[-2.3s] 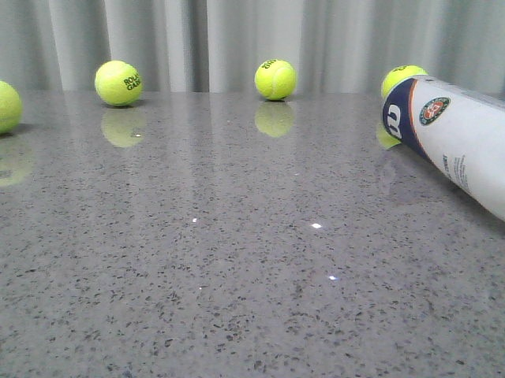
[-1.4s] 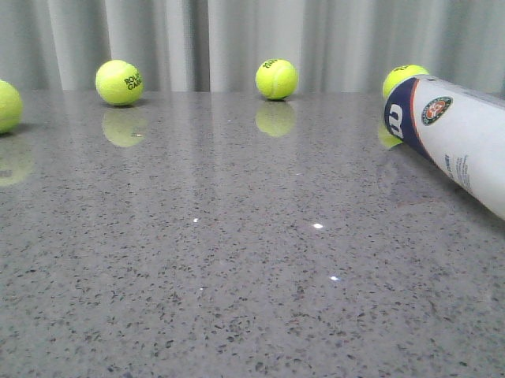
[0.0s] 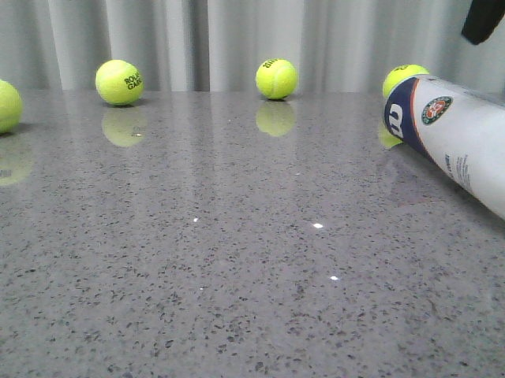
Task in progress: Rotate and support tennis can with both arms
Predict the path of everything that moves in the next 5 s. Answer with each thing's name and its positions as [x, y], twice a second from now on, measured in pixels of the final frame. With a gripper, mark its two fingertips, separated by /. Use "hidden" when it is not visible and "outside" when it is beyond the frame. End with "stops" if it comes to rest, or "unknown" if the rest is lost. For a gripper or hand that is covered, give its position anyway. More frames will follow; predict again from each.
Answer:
white and blue tennis can: [467, 143] [465, 132] [459, 104] [359, 102] [298, 105] [296, 116] [294, 127] stops
robot's right gripper: [491, 23]/outside [440, 124]/outside [438, 89]/[494, 101] [327, 66]/[346, 57] [298, 123]/[292, 100] [297, 137]/[290, 112] [297, 140]/[290, 112] [302, 105]/[295, 77] [324, 15]/[325, 9] outside outside

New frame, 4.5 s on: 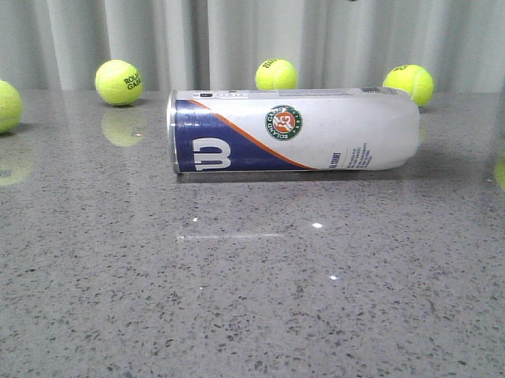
white and blue tennis can: [293, 131] [292, 128] [292, 129] [292, 130] [291, 129] [291, 128] [291, 128] [291, 128] [291, 128] [293, 126] [298, 121]
robot's left gripper: outside outside outside outside outside outside outside outside [106, 99]/[132, 55] [167, 125]/[191, 87] [194, 116]/[213, 75]

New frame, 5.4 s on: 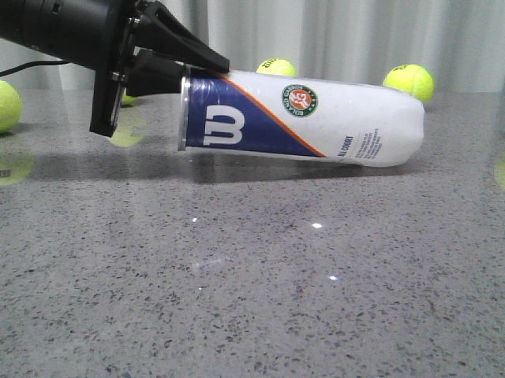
white and blue tennis can: [301, 117] [279, 76] [257, 34] [237, 15] [223, 29] [208, 43] [205, 45] [205, 45] [204, 44] [201, 45] [196, 46]
robot's left gripper: [206, 92]/[212, 78] [216, 62]/[216, 59] outside outside outside outside outside outside outside outside outside

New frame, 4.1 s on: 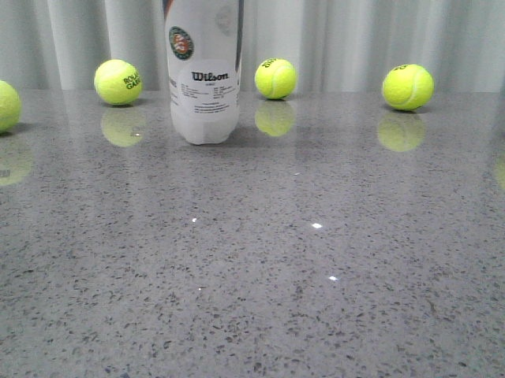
white and blue tennis can: [204, 44] [200, 45] [195, 46] stops

